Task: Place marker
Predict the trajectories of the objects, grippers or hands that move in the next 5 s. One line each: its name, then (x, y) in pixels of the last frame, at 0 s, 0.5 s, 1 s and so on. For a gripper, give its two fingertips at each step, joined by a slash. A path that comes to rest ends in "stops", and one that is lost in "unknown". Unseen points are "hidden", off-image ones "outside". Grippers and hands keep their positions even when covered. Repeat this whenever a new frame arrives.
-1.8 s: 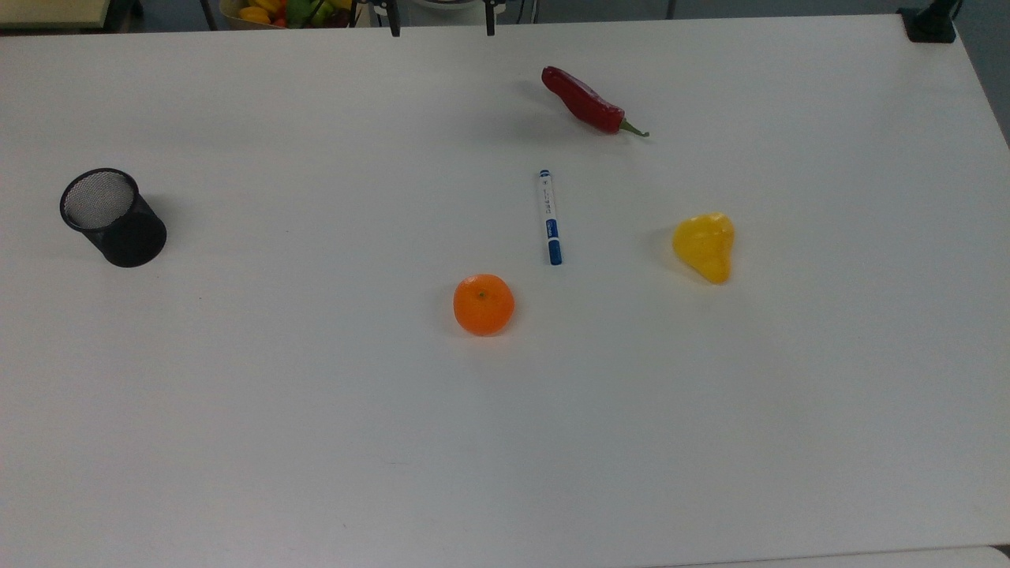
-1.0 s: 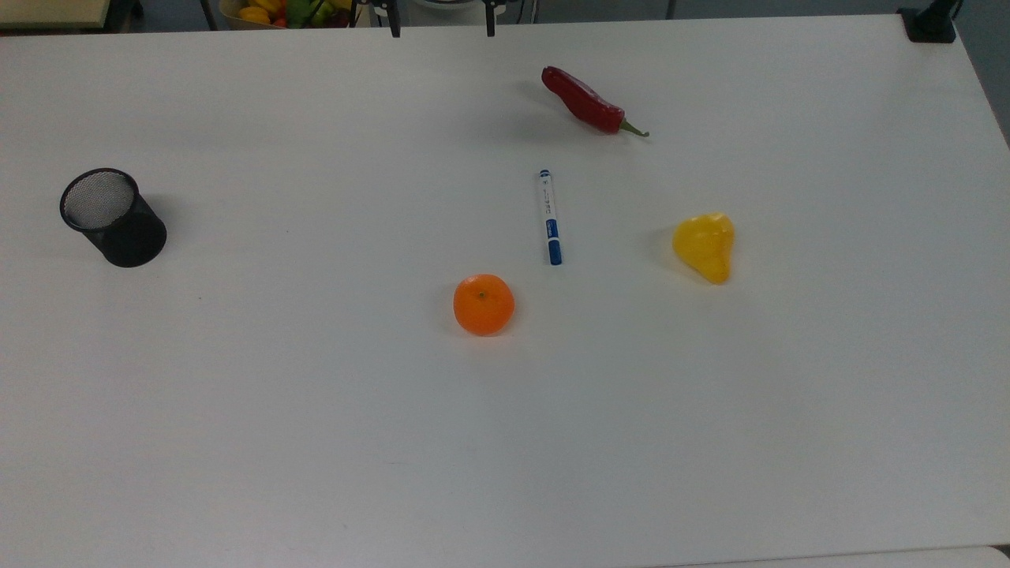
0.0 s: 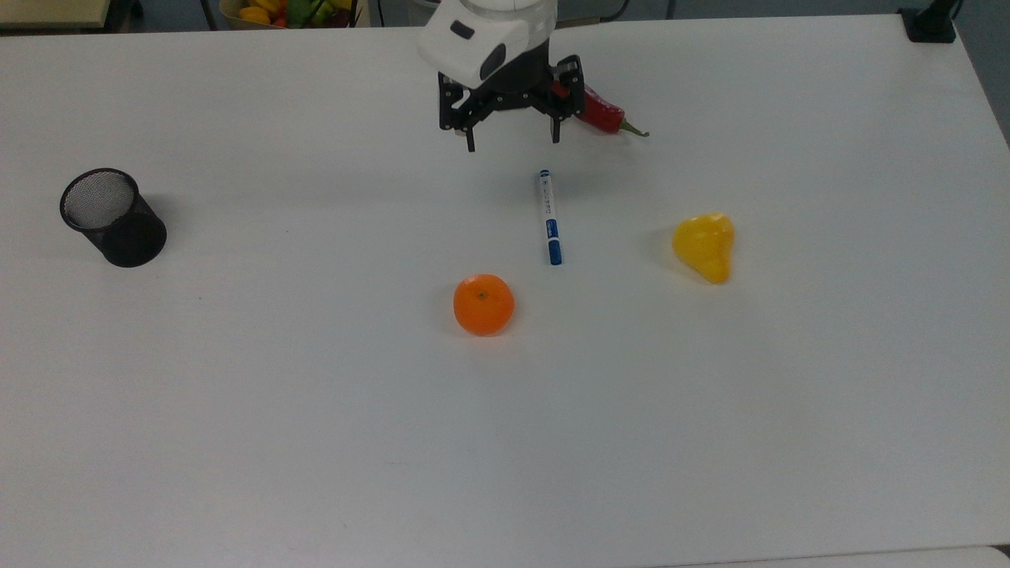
blue and white marker: (551, 218) (551, 218) (551, 218) (551, 218) (551, 218) (548, 215) (531, 186) (500, 116) (453, 64) (350, 62) (183, 90)
gripper: (474, 149)/(550, 142) (495, 191)/(565, 182) (517, 220)/(583, 214) (522, 236)/(575, 229) (542, 236)/(558, 234) (543, 236)/(557, 235) (522, 209)/(538, 209) (490, 135)/(508, 136) (439, 84)/(458, 85) (354, 86)/(374, 89) (135, 102)/(153, 109)

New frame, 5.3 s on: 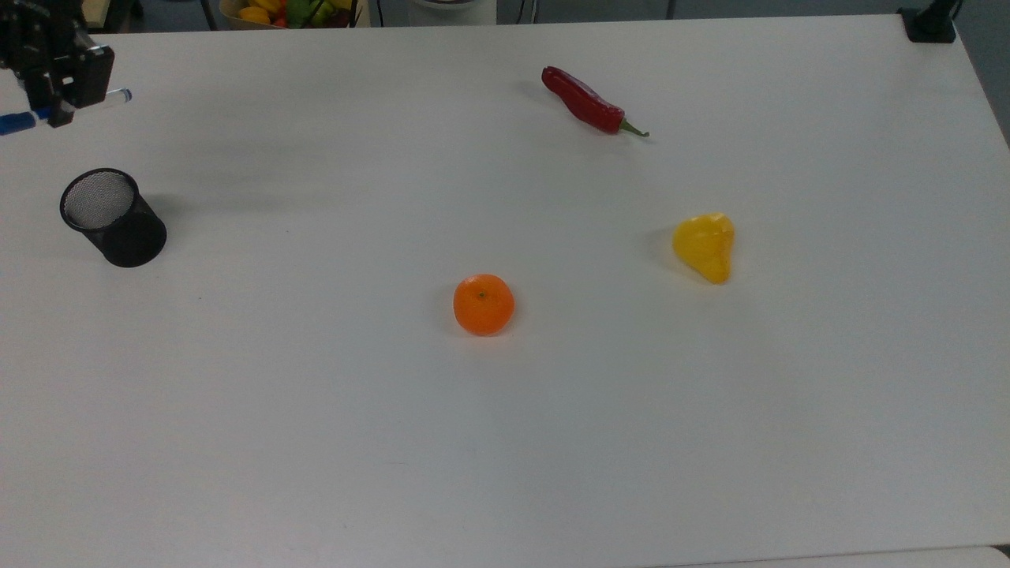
blue and white marker: (60, 112) (19, 157) (52, 183) (74, 195) (86, 203) (97, 214) stops
gripper: (45, 124)/(62, 132) (3, 168)/(18, 177) (34, 197)/(49, 206) (51, 206)/(65, 215) (42, 197)/(82, 221) (7, 162)/(72, 201) (25, 90)/(97, 125) (176, 21)/(256, 42) (337, 33)/(423, 42) (375, 50)/(461, 53) (343, 65)/(430, 61)

